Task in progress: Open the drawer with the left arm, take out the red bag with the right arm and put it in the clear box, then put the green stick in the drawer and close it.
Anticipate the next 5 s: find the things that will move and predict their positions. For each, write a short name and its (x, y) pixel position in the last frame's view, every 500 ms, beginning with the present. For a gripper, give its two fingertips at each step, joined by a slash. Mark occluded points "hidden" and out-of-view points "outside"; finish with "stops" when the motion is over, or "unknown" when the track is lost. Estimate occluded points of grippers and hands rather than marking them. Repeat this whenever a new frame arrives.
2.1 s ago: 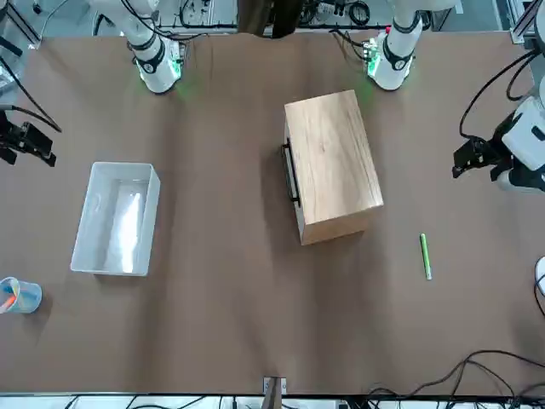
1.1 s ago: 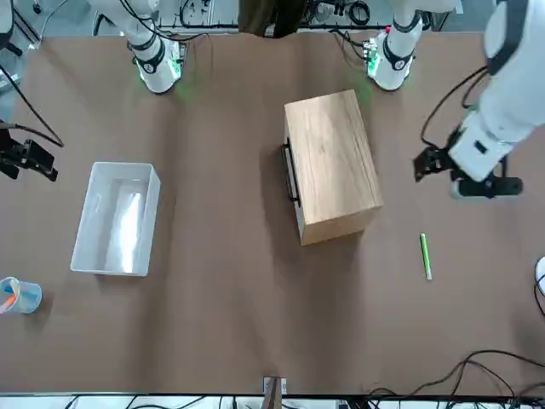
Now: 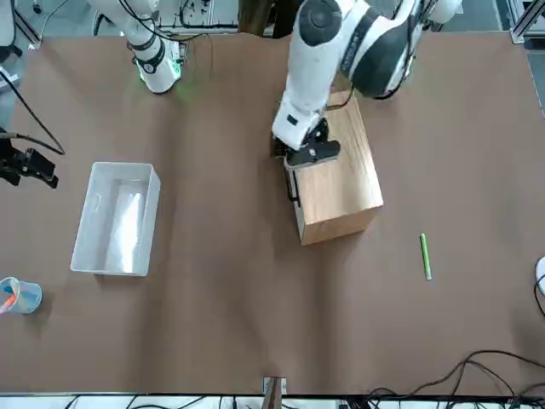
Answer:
wooden drawer with black handle: (320, 170) (320, 170) (320, 170) (320, 170) (320, 170) (320, 170) (317, 170) (307, 172) (295, 175) (288, 177) (285, 177)
right gripper: (278, 157)/(275, 146) (253, 187)/(249, 176) (248, 193)/(245, 182) (272, 186)/(269, 176) (284, 183)/(282, 173) (290, 182)/(289, 173) (287, 182)/(285, 175) (275, 182)/(274, 176) (262, 183)/(260, 176) (254, 183)/(253, 176) (251, 183)/(250, 176)

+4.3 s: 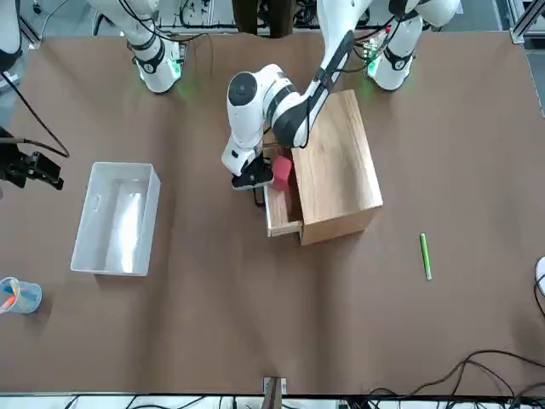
left gripper: (60, 189)/(63, 181) (60, 189)/(63, 181) (63, 192)/(66, 183) (71, 198)/(75, 189) (79, 204)/(83, 195) (146, 216)/(153, 210) (206, 222)/(214, 217) (239, 198)/(248, 194) (262, 189)/(274, 186) (267, 186)/(279, 183) (266, 186)/(278, 182)
right gripper: (255, 183)/(254, 176) (252, 183)/(251, 176) (250, 180)/(249, 172) (250, 172)/(249, 162) (250, 164)/(248, 153) (334, 169)/(331, 156) (414, 173)/(411, 157) (437, 186)/(435, 171) (437, 227)/(436, 214) (425, 255)/(424, 243) (420, 262)/(424, 252)

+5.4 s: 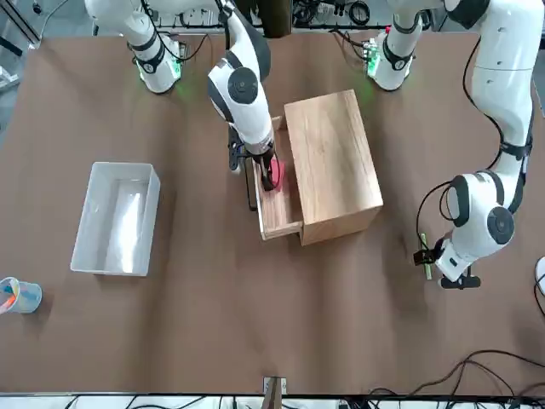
red bag: (272, 174) (272, 174) (272, 174) (272, 174) (272, 174) (274, 172) (274, 171) (271, 175) (254, 179) (210, 192) (137, 212)
green stick: (426, 256) (426, 256) (426, 257) (430, 256) (436, 243) (420, 217) (401, 201) (385, 192) (365, 181) (322, 168) (281, 169)
left gripper: (265, 187)/(278, 182) (265, 186)/(278, 181) (264, 184)/(278, 181) (264, 181)/(278, 181) (265, 181)/(278, 181) (267, 184)/(278, 182) (267, 186)/(278, 182) (265, 191)/(276, 187) (247, 198)/(259, 193) (205, 214)/(217, 207) (138, 234)/(147, 222)
right gripper: (418, 264)/(427, 256) (417, 257)/(428, 254) (424, 254)/(429, 252) (427, 251)/(432, 250) (431, 238)/(436, 236) (415, 210)/(421, 209) (396, 195)/(402, 193) (380, 185)/(386, 183) (360, 174)/(365, 173) (317, 160)/(323, 159) (277, 164)/(283, 162)

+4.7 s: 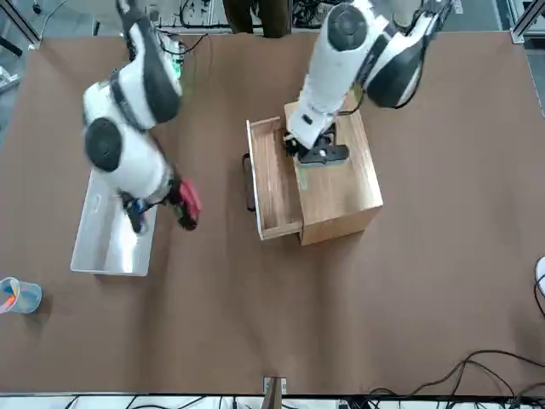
red bag: (188, 200) (117, 217) (105, 227) (102, 236) (107, 238) stops
green stick: (301, 163) (274, 173) (267, 180) (264, 189) stops
left gripper: (184, 223)/(197, 215) (121, 237)/(128, 224) (113, 237)/(118, 226) (110, 241)/(115, 231) (112, 243)/(117, 231) (112, 251)/(118, 235) (154, 236)/(160, 225) (221, 210)/(227, 202) (229, 212)/(235, 205) (238, 213)/(244, 208) (238, 217)/(244, 213)
right gripper: (295, 154)/(301, 153) (269, 168)/(275, 167) (263, 174)/(270, 172) (268, 180)/(277, 175) (311, 190)/(309, 176) (370, 186)/(366, 172) (409, 181)/(405, 164) (437, 152)/(434, 135) (445, 153)/(443, 139) (457, 155)/(455, 144) (461, 156)/(460, 146)

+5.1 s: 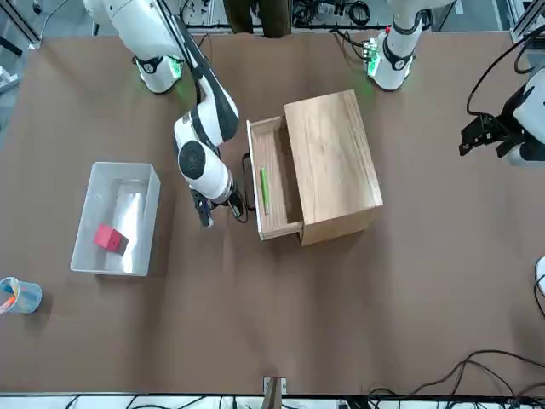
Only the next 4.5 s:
wooden drawer with black handle: (283, 177) (283, 177) (289, 176) (309, 172) (320, 170) stops
green stick: (265, 191) (265, 191) (270, 191) (289, 187) hidden hidden hidden hidden hidden hidden
left gripper: (237, 218)/(243, 214) (237, 222)/(243, 217) (247, 213)/(253, 208) (267, 198)/(273, 193) (276, 191)/(282, 185) (245, 202)/(252, 193) (134, 221)/(140, 210) (66, 230)/(71, 222) (41, 206)/(45, 197) (57, 191)/(60, 181)

